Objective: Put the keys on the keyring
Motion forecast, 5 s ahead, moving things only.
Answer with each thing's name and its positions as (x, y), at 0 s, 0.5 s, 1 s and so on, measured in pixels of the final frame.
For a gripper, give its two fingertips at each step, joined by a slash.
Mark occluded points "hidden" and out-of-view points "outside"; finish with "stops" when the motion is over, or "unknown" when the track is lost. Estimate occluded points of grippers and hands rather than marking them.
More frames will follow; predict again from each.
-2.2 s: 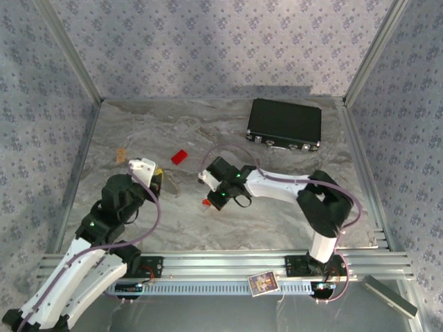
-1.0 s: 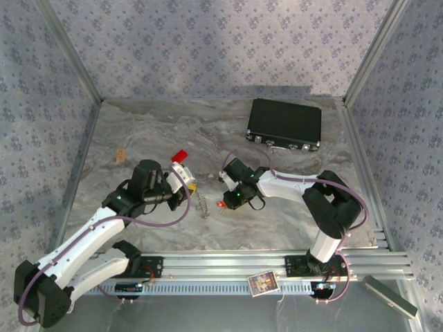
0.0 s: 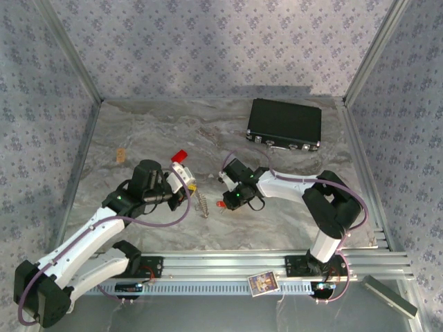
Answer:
large metal keyring: (201, 201) (201, 201) (201, 201) (201, 202) (204, 203) stops
red-headed key: (221, 205) (221, 204) (221, 203) (221, 202) (217, 200) (213, 198) (209, 196) (208, 196) (207, 194) stops
robot's left gripper: (195, 188)/(195, 188) (195, 188)/(195, 188) (195, 188)/(195, 188) (195, 188)/(195, 188) (199, 190)/(199, 190) (203, 194)/(203, 194) (204, 195)/(204, 195) (205, 195)/(205, 195) (204, 194)/(204, 194) (204, 192)/(204, 192) (204, 190)/(204, 190)
robot's right gripper: (228, 204)/(230, 203) (228, 206)/(230, 205) (229, 206)/(230, 205) (229, 198)/(229, 198) (220, 193)/(220, 193) (216, 193)/(216, 193) (210, 193)/(210, 193) (209, 194)/(209, 194) (209, 191)/(209, 191) stops

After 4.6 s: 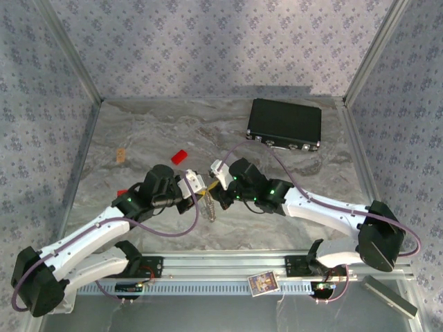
red-headed key: (208, 192) (208, 192) (210, 196) (213, 199) (216, 202) stops
robot's left gripper: (204, 191)/(204, 191) (204, 190)/(204, 190) (207, 194)/(207, 194) (209, 194)/(209, 194) stops
robot's right gripper: (210, 189)/(210, 189) (210, 189)/(210, 189) (213, 193)/(213, 192) (216, 197)/(218, 190) (218, 203)/(221, 194) (216, 202)/(219, 194) (216, 199)/(217, 194) (215, 199)/(216, 198) (216, 198)/(216, 198) (216, 199)/(216, 198) (221, 201)/(222, 195)

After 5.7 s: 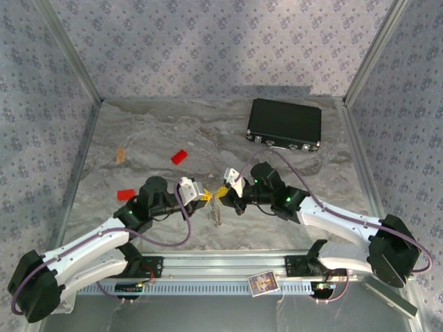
red-headed key: (215, 200) (216, 202) (218, 205) stops
robot's left gripper: (211, 196)/(211, 196) (212, 197)/(212, 197) (215, 197)/(215, 197) (215, 198)/(215, 198) (214, 199)/(215, 201) stops
robot's right gripper: (216, 196)/(216, 195) (217, 200)/(218, 195) (217, 201)/(218, 196) (217, 200)/(217, 198) (219, 203)/(219, 203) stops

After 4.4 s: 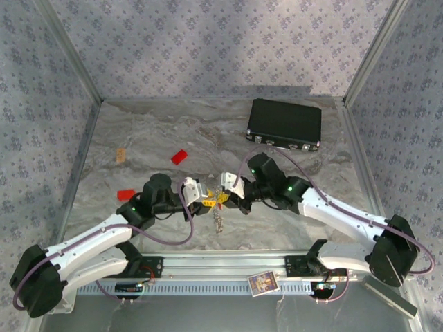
robot's right gripper: (219, 201)/(219, 200) (219, 203)/(219, 203) (223, 204)/(224, 196) (223, 203)/(224, 196) (223, 202)/(223, 202) (224, 203)/(224, 203) (227, 202)/(229, 194) (224, 206)/(225, 199) (223, 202)/(223, 201) stops

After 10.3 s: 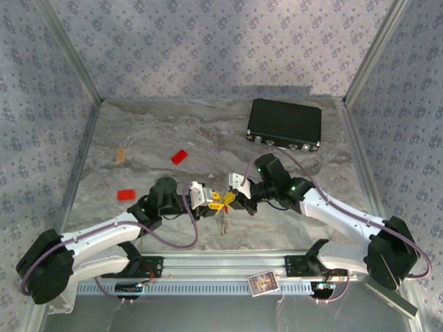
large metal keyring: (224, 212) (224, 210) (224, 211) (223, 211) (223, 211) (223, 212) (223, 212) (224, 212) (217, 212) (205, 209) (194, 206)
red-headed key: (226, 209) (226, 208) (225, 208) (225, 208) (225, 207) (225, 203) (225, 200) (227, 198) (221, 195) (210, 192) (199, 188)
robot's left gripper: (222, 199)/(223, 205) (221, 200)/(221, 203) (222, 202)/(222, 202) (222, 201)/(222, 201) (220, 202)/(220, 202) (220, 202)/(220, 202) (220, 202)/(220, 202) (219, 203)/(219, 203) (218, 194)/(221, 205) (183, 164)/(193, 171) (142, 160)/(154, 162)
robot's right gripper: (224, 202)/(224, 202) (226, 201)/(226, 201) (228, 201)/(229, 195) (227, 202)/(228, 195) (227, 212)/(228, 204) (224, 205)/(226, 198) (226, 200)/(226, 200) (230, 200)/(230, 200) (231, 199)/(231, 199) (222, 195)/(222, 195) (194, 190)/(194, 190)

